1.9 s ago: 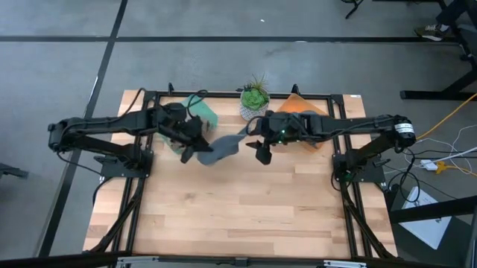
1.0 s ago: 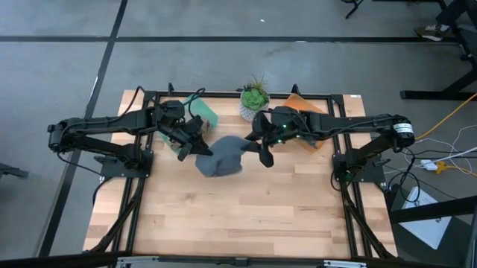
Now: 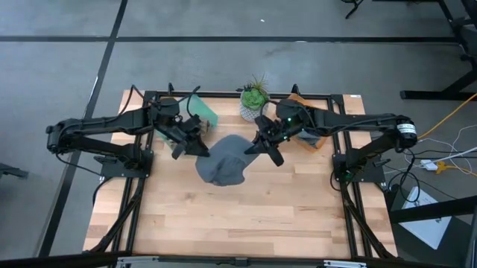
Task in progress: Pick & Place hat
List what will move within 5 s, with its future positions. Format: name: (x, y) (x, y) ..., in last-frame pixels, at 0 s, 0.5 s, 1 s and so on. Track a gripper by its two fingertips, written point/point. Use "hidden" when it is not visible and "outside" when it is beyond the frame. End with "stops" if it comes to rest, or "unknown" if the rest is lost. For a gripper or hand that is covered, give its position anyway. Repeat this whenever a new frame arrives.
blue-gray cap: (225, 159) (234, 133) (236, 110) (232, 105) (232, 103) (231, 102) (229, 104) (227, 118) (221, 135) (214, 116) (236, 111)
robot's left gripper: (210, 155)/(209, 156) (202, 143)/(199, 148) (208, 123)/(209, 128) (209, 111)/(212, 115) (207, 108)/(211, 112) (216, 104)/(220, 110) (212, 108)/(212, 109) (205, 121)/(204, 121) (205, 119)/(205, 120) (208, 102)/(208, 101) (224, 93)/(224, 93)
robot's right gripper: (244, 151)/(244, 150) (254, 120)/(254, 120) (253, 108)/(253, 108) (252, 104)/(252, 104) (252, 102)/(252, 102) (252, 101)/(252, 100) (252, 103)/(252, 103) (251, 109)/(252, 106) (254, 124)/(255, 112) (251, 119)/(253, 105) (241, 112)/(247, 99)

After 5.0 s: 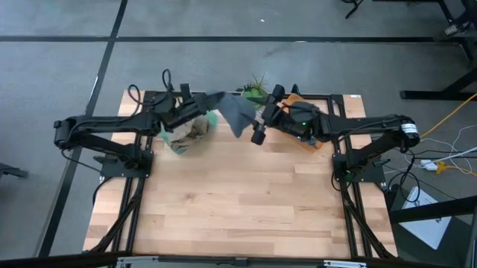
blue-gray cap: (236, 111) (238, 107) (239, 107) (240, 107) (241, 102) (242, 97) (244, 100) (257, 99) (292, 98) (301, 107) (301, 112)
robot's left gripper: (224, 93)/(224, 93) (229, 94)/(230, 94) (231, 96)/(231, 96) (231, 96)/(231, 96) (227, 89)/(227, 89) (228, 90)/(228, 90) (231, 94)/(230, 94) (235, 106)/(233, 107) (232, 118)/(228, 121) (231, 119)/(228, 121) (232, 123)/(229, 125)
robot's right gripper: (241, 112)/(247, 99) (226, 118)/(232, 105) (231, 105)/(239, 94) (235, 100)/(236, 100) (229, 113)/(237, 100) (229, 100)/(240, 86) (236, 98)/(237, 98) (253, 92)/(253, 91) (297, 91)/(297, 91) (322, 98)/(323, 98) (330, 101)/(330, 101)

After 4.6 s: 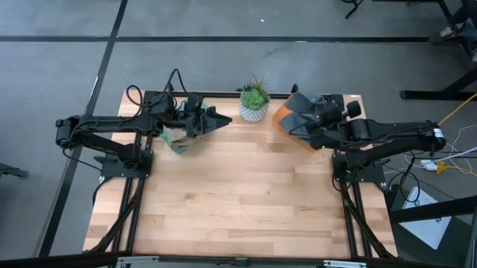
blue-gray cap: (302, 109) (301, 112) (301, 116) (301, 118) (303, 121) stops
robot's left gripper: (231, 120)/(228, 122) (232, 123)/(229, 126) (233, 126)/(230, 128) (228, 130)/(224, 133) (214, 123)/(210, 128) (199, 116)/(196, 122) (196, 115)/(192, 121) (196, 116)/(192, 122) (196, 118)/(193, 125) (195, 121)/(191, 128) (194, 132)/(192, 139)
robot's right gripper: (323, 102)/(323, 102) (327, 103)/(327, 103) (310, 116)/(310, 116) (302, 129)/(306, 126) (306, 135)/(309, 133) (290, 156)/(291, 153) (290, 155)/(290, 153) (290, 161)/(290, 156) (292, 165)/(292, 160) stops

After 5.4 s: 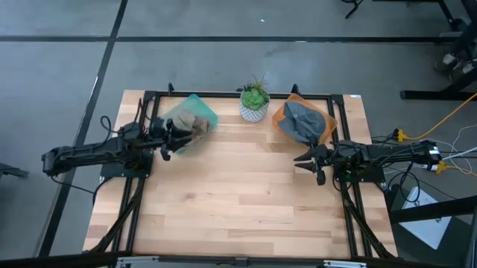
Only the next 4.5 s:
robot's left gripper: (193, 133)/(192, 139) (188, 142)/(186, 148) stops

